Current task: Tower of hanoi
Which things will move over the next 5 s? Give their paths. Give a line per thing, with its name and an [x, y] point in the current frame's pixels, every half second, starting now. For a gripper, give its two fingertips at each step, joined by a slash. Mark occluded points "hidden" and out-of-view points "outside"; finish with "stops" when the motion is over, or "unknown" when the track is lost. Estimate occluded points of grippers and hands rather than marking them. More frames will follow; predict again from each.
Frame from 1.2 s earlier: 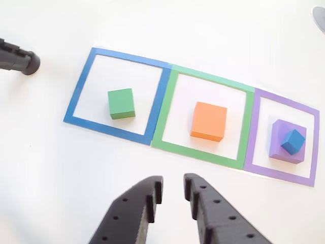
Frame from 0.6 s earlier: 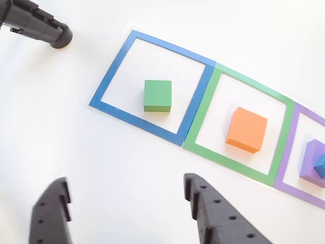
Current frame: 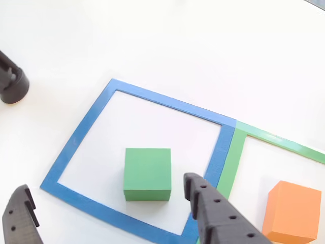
green cube: [147, 174] [127, 187] [107, 199] [116, 194] [140, 183] [149, 180] stops
black robot gripper: [24, 187]/[188, 176] [14, 190]/[188, 176] [4, 193]/[188, 176] [8, 192]/[188, 176] [70, 182]/[190, 176] [108, 176]/[190, 176] stops

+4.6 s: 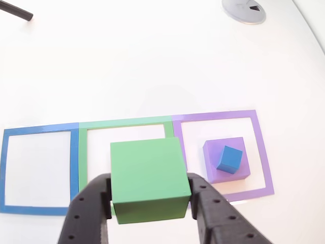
green cube: [149, 180] [149, 180] [149, 180] [149, 180] [149, 180] [149, 180] [149, 180] [140, 180] [135, 204] [102, 181] [69, 157]
black robot gripper: [108, 176]/[190, 176] [108, 176]/[190, 176] [108, 176]/[190, 176] [108, 176]/[190, 176] [108, 176]/[190, 176] [108, 176]/[190, 176] [108, 176]/[190, 176] [77, 178]/[188, 176] [70, 179]/[188, 176] [98, 179]/[188, 176] [126, 178]/[188, 176]

